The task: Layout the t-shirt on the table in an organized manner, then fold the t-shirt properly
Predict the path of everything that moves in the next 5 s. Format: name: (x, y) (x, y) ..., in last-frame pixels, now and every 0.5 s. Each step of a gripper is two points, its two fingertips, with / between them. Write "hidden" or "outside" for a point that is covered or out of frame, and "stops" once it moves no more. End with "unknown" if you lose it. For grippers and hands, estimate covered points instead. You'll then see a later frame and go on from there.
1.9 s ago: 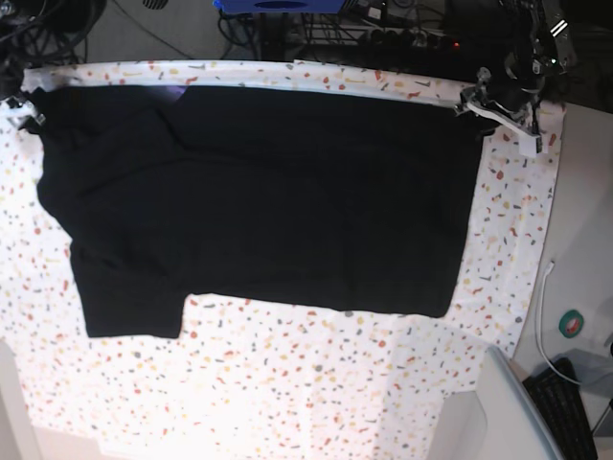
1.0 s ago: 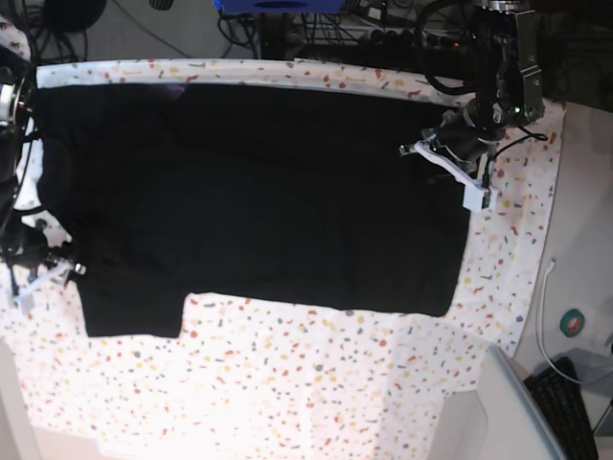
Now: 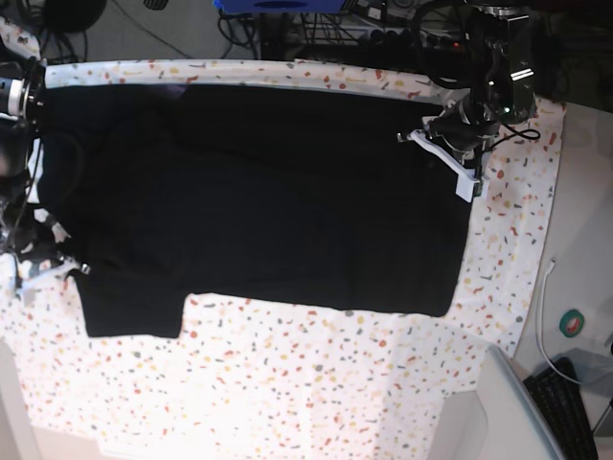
robot's left gripper: (419, 163)/(419, 163) (420, 163)/(419, 163) (421, 163)/(421, 163) (421, 163)/(421, 163) (475, 225)/(475, 225) (458, 312)/(416, 322) (471, 292)/(433, 304) (439, 294)/(438, 294) (442, 285)/(441, 285) (456, 276)/(455, 276) (455, 260)/(454, 260)
robot's right gripper: (76, 274)/(62, 265) (75, 271)/(74, 271) (65, 285)/(64, 285) (61, 307)/(60, 307) (63, 296)/(62, 296) (66, 288)/(65, 288) (63, 275)/(62, 275) (64, 275)/(63, 275) (57, 296)/(57, 296) (56, 288)/(55, 288) (60, 249)/(59, 249)

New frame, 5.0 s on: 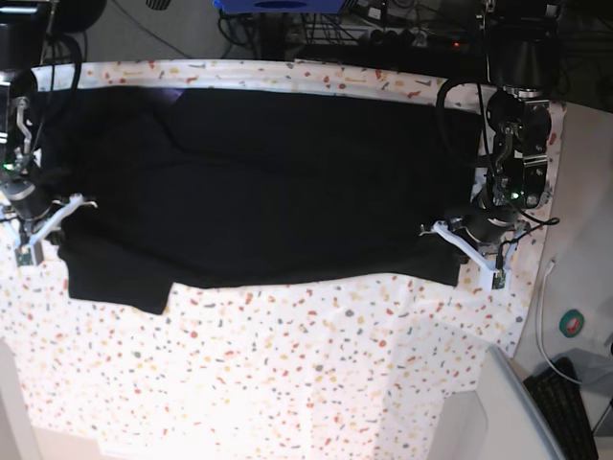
black t-shirt: (254, 192) (252, 171) (249, 165) (246, 158) (244, 151) (244, 151) (244, 151) (244, 150) (245, 149) (245, 148) (242, 154)
robot's left gripper: (455, 260)/(454, 260) (469, 260)/(467, 260) (461, 226)/(459, 227) (456, 196)/(455, 196) (471, 190)/(442, 192) (478, 171)/(478, 171) (480, 143)/(480, 143) (522, 146)/(522, 146) (531, 151)/(531, 151) (484, 154)/(484, 154) (441, 164)/(441, 164)
robot's right gripper: (60, 249)/(59, 249) (35, 244)/(34, 244) (43, 206)/(42, 206) (42, 182)/(41, 182) (38, 191)/(16, 185) (68, 261)/(39, 253) (75, 256)/(63, 253) (71, 237)/(70, 237) (93, 149)/(92, 149) (109, 132)/(99, 131) (62, 160)/(62, 160)

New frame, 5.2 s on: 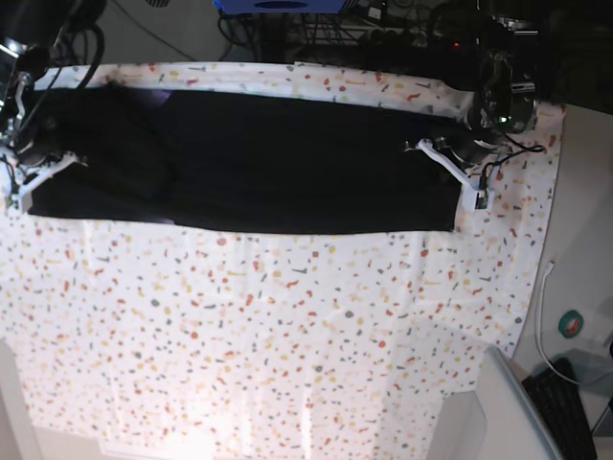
black t-shirt: (239, 161) (238, 182) (239, 186) (239, 186) (239, 186) (239, 186) (239, 186) (240, 184) (245, 174) stops
robot's left gripper: (438, 177)/(438, 177) (452, 206)/(452, 206) (486, 247)/(461, 249) (455, 268)/(426, 273) (430, 260)/(430, 260) (463, 251)/(431, 258) (435, 254)/(434, 254) (457, 217)/(456, 217) (464, 195)/(463, 194) (452, 183)/(451, 183) (424, 183)/(415, 179)
robot's right gripper: (57, 172)/(57, 172) (27, 214)/(26, 214) (45, 202)/(45, 202) (44, 192)/(44, 192) (52, 177)/(52, 177) (52, 178)/(52, 178) (52, 177)/(52, 177) (52, 181)/(52, 181) (51, 180)/(51, 180) (34, 196)/(34, 196) (27, 238)/(26, 238)

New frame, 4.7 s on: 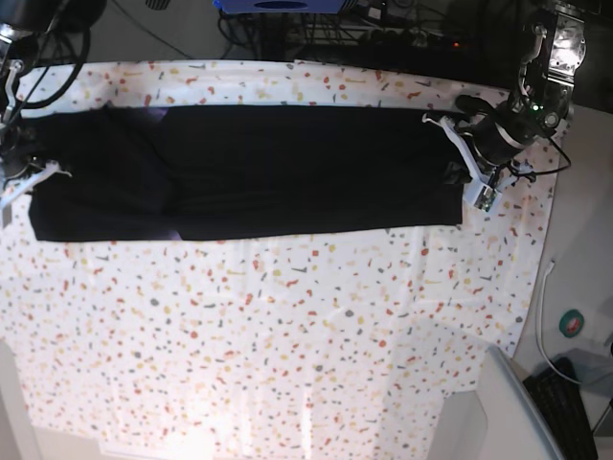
black t-shirt: (246, 172) (244, 172) (239, 188) (241, 186) (247, 183) (247, 183) (246, 183) (279, 189) (265, 188) (239, 186) (239, 186)
robot's left gripper: (449, 181)/(447, 180) (424, 157)/(424, 157) (432, 183)/(432, 183) (432, 179)/(432, 179) (503, 207)/(493, 209) (472, 192)/(435, 194) (439, 189)/(422, 187) (483, 212)/(479, 212) (337, 214)/(332, 213) (299, 201)/(295, 200) (298, 201)/(293, 199)
robot's right gripper: (33, 196)/(33, 196) (52, 239)/(52, 239) (38, 233)/(38, 233) (14, 240)/(14, 240) (29, 255)/(29, 255) (45, 230)/(45, 230) (45, 225)/(45, 225) (48, 204)/(48, 203) stops

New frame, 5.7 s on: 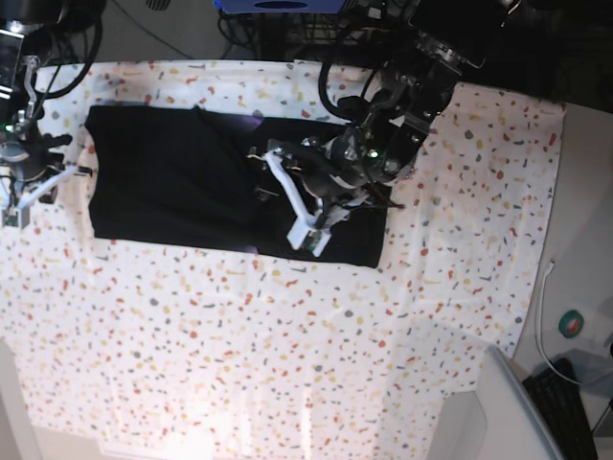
black t-shirt: (239, 186) (239, 186) (239, 186) (239, 186) (233, 187) (205, 191) (191, 197) (204, 197) (218, 196) (223, 197) (227, 197)
robot's left gripper: (291, 205)/(257, 192) (376, 201)/(346, 192) (486, 194)/(485, 194) (400, 212)/(400, 212) (366, 209)/(366, 209) (303, 205)/(303, 205) (269, 200)/(269, 200) (272, 200)/(272, 200) (278, 200)/(278, 200) (312, 191)/(311, 191) (438, 163)/(438, 162)
robot's right gripper: (47, 205)/(47, 205) (53, 204)/(53, 204) (96, 203)/(64, 188) (140, 185)/(108, 173) (147, 192)/(127, 184) (106, 194)/(104, 193) (133, 229)/(130, 228) (189, 223)/(185, 222) (222, 216)/(219, 215) (219, 216)/(215, 216) (236, 237)/(205, 230)

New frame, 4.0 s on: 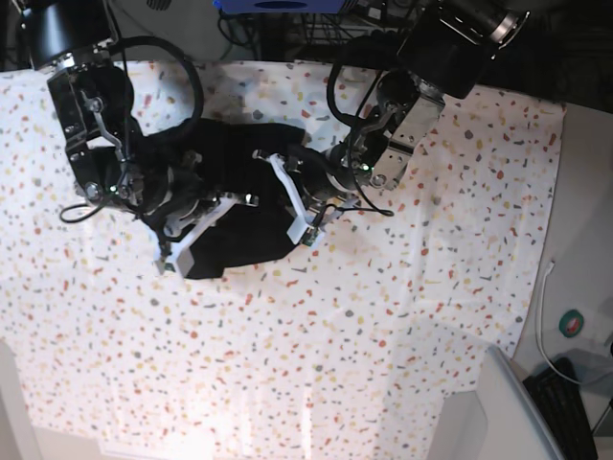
black t-shirt: (218, 196) (223, 197) (227, 197) stops
robot's left gripper: (278, 200)/(278, 200) (312, 191)/(311, 191) (438, 163)/(438, 162) (483, 172)/(482, 172) (526, 174)/(526, 174) (535, 178)/(535, 178) (397, 204)/(397, 204) (274, 249)/(274, 249) (291, 240)/(291, 240) (374, 208)/(327, 213) (319, 186)/(272, 187)
robot's right gripper: (222, 216)/(219, 215) (219, 216)/(215, 216) (236, 237)/(205, 230) (325, 192)/(290, 197) (251, 258)/(224, 256) (258, 158)/(258, 158) (241, 212)/(240, 212) (69, 201)/(69, 201) (85, 196)/(84, 196) stops

